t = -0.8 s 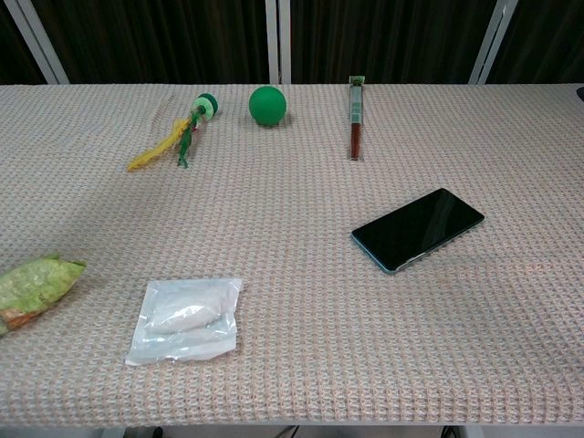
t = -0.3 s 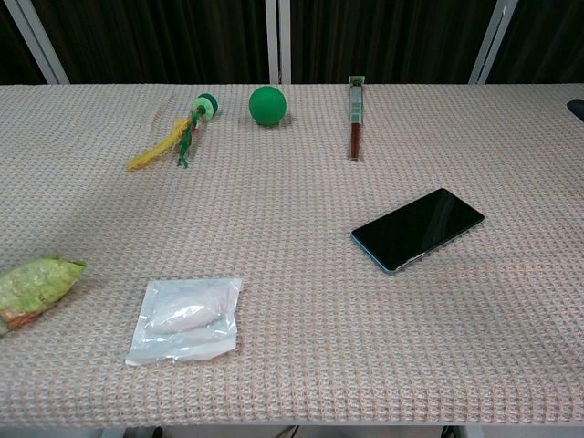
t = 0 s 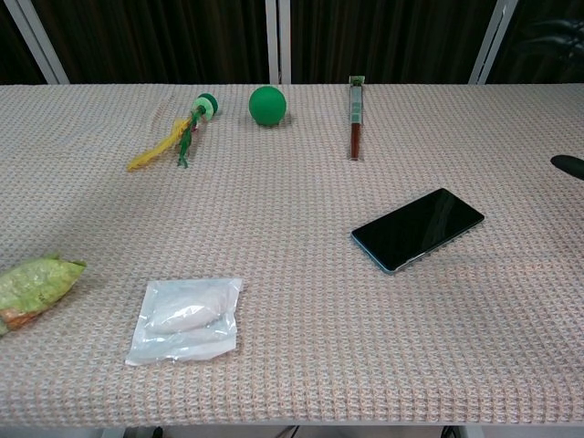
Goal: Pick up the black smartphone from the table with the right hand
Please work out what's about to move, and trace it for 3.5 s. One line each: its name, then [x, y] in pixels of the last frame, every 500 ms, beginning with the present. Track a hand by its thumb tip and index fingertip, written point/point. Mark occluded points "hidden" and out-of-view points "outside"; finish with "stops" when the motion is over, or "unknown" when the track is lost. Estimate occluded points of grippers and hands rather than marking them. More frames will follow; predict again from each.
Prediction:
black smartphone with teal back: [418, 230] [418, 230] [418, 230] [420, 232] [418, 229] [405, 215] [372, 197] [334, 188]
right robot hand: [551, 161]/[516, 51] [506, 227]/[443, 148] [460, 254]/[393, 193] [439, 254]/[385, 208] [432, 250]/[387, 214] [416, 231]/[380, 208] [387, 196]/[350, 176] [362, 169]/[310, 127]

